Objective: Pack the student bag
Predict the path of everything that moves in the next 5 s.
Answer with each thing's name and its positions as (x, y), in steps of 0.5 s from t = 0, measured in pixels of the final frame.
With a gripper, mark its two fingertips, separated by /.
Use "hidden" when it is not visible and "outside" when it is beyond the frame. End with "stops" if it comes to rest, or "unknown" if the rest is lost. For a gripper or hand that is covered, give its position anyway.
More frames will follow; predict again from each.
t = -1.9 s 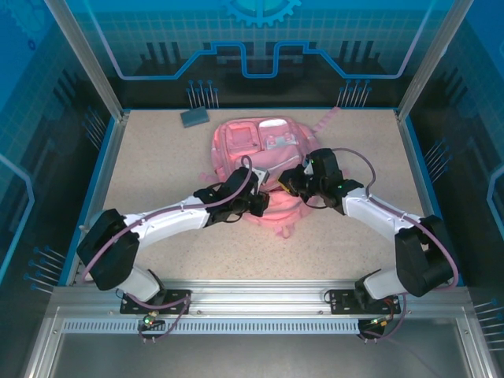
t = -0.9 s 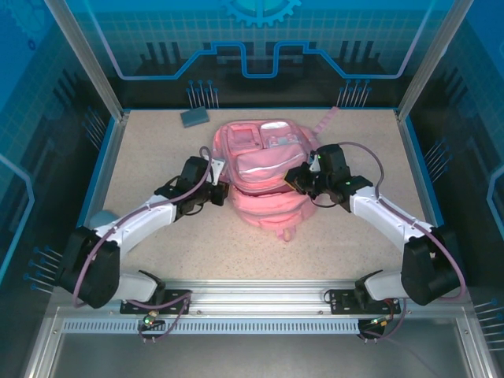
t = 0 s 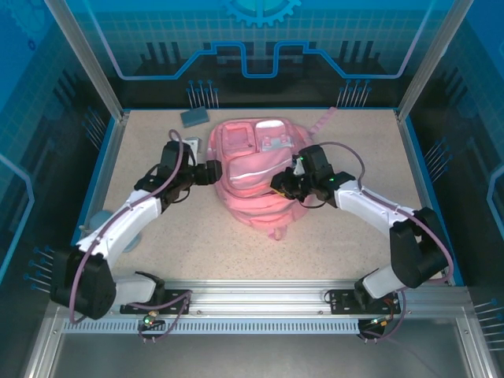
light blue pencil case: (114, 231) (114, 231) (114, 231) (114, 230) (112, 227) (111, 227) (110, 227) (123, 219) (169, 193) (194, 180) (196, 183)
robot's left gripper: (196, 167)/(217, 167) (157, 185)/(185, 174) (115, 221)/(137, 199) (111, 239)/(125, 213) (115, 241)/(128, 216) (118, 238)/(128, 216) (120, 240)/(130, 220) (129, 225)/(137, 211) (179, 197)/(191, 189) (192, 198)/(205, 192) (193, 199)/(206, 194)
robot's right gripper: (270, 186)/(274, 188) (271, 185)/(291, 194) (288, 172)/(315, 178) (284, 171)/(311, 176) (282, 170)/(308, 176) (282, 170)/(308, 176) (282, 170)/(308, 176) (281, 169)/(308, 176) (281, 177)/(296, 184) (277, 176)/(289, 182) (278, 177)/(289, 182)

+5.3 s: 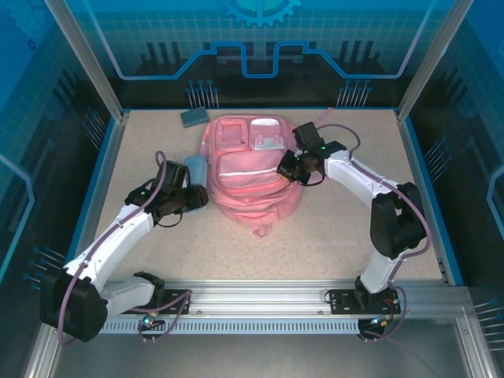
pink backpack: (252, 169) (252, 169) (252, 169) (252, 169) (252, 169) (252, 169) (253, 169) (254, 169) (264, 170) (278, 172) (278, 172)
light blue pencil case: (196, 184) (221, 190) (235, 189) (249, 188) (260, 188) (258, 189) (263, 180) (266, 175) hidden hidden hidden
robot's left gripper: (190, 201)/(203, 197) (210, 209)/(223, 211) (240, 215)/(252, 220) (253, 200)/(265, 202) (242, 199)/(266, 200) (247, 210)/(257, 210) (264, 193)/(271, 192) (265, 192)/(274, 191) (251, 190)/(268, 189) (220, 177)/(242, 180) (229, 178)/(238, 182)
robot's right gripper: (280, 174)/(280, 174) (275, 150)/(275, 151) (274, 148)/(274, 149) (275, 150)/(275, 151) (276, 153)/(277, 153) (277, 154)/(277, 154) (279, 159)/(279, 159) (282, 166)/(282, 167) (305, 171)/(305, 171) (320, 167)/(321, 168) (320, 168)/(320, 168)

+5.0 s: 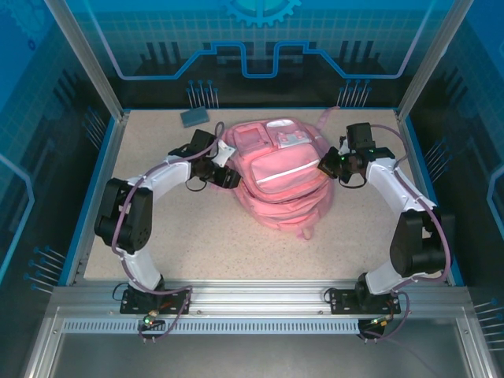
pink backpack: (278, 172) (278, 172) (278, 172) (278, 172) (278, 172) (279, 170) (280, 168) (283, 166) (293, 167) (303, 169) (307, 170)
robot's left gripper: (229, 178)/(238, 182) (234, 180)/(239, 183) (234, 183)/(235, 183) (230, 184)/(237, 187) (234, 183)/(235, 184) (230, 186)/(230, 186) (225, 169)/(239, 168) (230, 160)/(239, 154) (238, 159)/(238, 159) (265, 179)/(265, 178) (267, 181)/(267, 181)
robot's right gripper: (320, 168)/(320, 168) (319, 169)/(319, 169) (318, 170)/(318, 170) (318, 169)/(318, 169) (317, 169)/(318, 169) (317, 169)/(317, 169) (320, 159)/(321, 159) (323, 150)/(335, 157) (277, 191)/(289, 193) (265, 203)/(272, 204) (272, 200)/(280, 203)

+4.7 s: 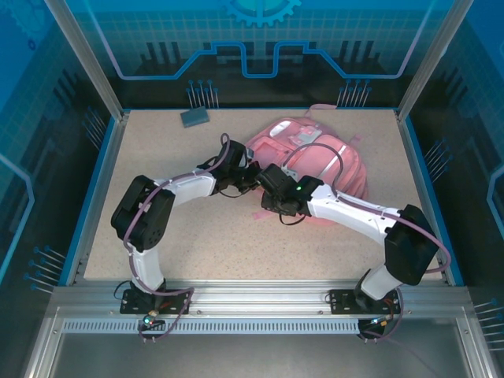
pink backpack: (307, 169) (307, 170) (307, 170) (304, 170) (293, 171) (299, 174) (306, 176) stops
robot's left gripper: (267, 181)/(268, 181) (268, 181)/(268, 181) (267, 181)/(267, 181) (266, 181)/(266, 181) (242, 171)/(242, 171) (257, 179)/(257, 179) (266, 190)/(266, 190) (266, 191)/(266, 190) (265, 190)/(265, 190) (260, 192)/(267, 188) (260, 191)/(267, 187)
robot's right gripper: (269, 201)/(277, 203) (272, 197)/(281, 200) (278, 199)/(282, 200) (285, 201)/(285, 201) (320, 215)/(320, 215) (275, 196)/(287, 199) (282, 196)/(292, 199) (284, 199)/(289, 201) (288, 200)/(289, 200) (288, 198)/(293, 199) (284, 199)/(293, 201)

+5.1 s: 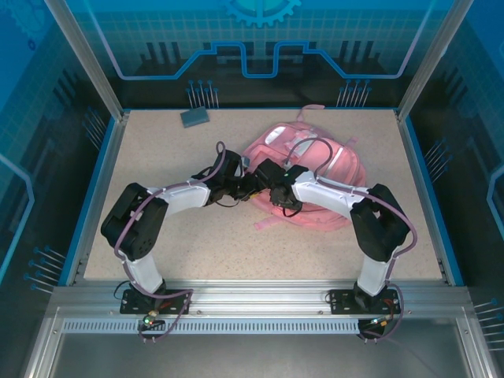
robot's left gripper: (260, 191)/(267, 187) (258, 192)/(265, 187) (252, 191)/(259, 186) (252, 189)/(259, 184) (249, 191)/(258, 185) (247, 190)/(256, 184) (250, 191)/(259, 184) (252, 189)/(260, 183) (255, 189)/(262, 183) (261, 182)/(261, 182) (261, 182)/(261, 182)
robot's right gripper: (284, 198)/(292, 201) (283, 198)/(284, 198) (277, 199)/(281, 198) (277, 200)/(287, 200) (271, 206)/(280, 209) (275, 202)/(284, 206) (278, 204)/(286, 207) (281, 206)/(282, 206) (280, 200)/(280, 200) (279, 202)/(279, 202) (286, 205)/(286, 205)

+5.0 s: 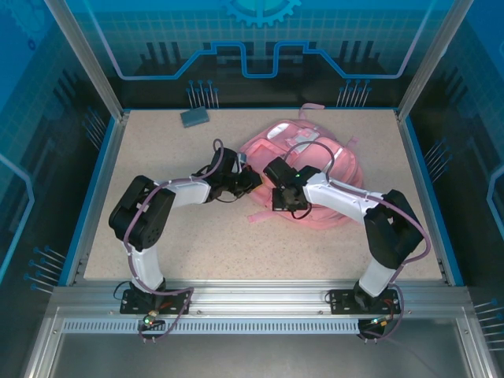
pink backpack: (302, 173) (294, 172) (292, 171) (297, 173) (297, 173) (297, 173) (297, 173) (289, 173) (282, 174) stops
robot's left gripper: (261, 182)/(261, 182) (249, 174)/(249, 173) (250, 173)/(250, 172) (255, 180)/(255, 180) (256, 180)/(256, 180) (256, 180)/(256, 180) (254, 181)/(254, 181) (244, 175)/(244, 175) (229, 174)/(240, 170) (246, 207)/(258, 211) (255, 207)/(263, 210)
robot's right gripper: (286, 206)/(286, 206) (305, 209)/(308, 209) (268, 207)/(282, 210) (270, 209)/(281, 214) (275, 209)/(283, 214) (281, 212)/(282, 213) (291, 215)/(292, 215) (311, 212)/(311, 212) (302, 191)/(319, 195) (305, 182)/(315, 189) (302, 185)/(311, 192)

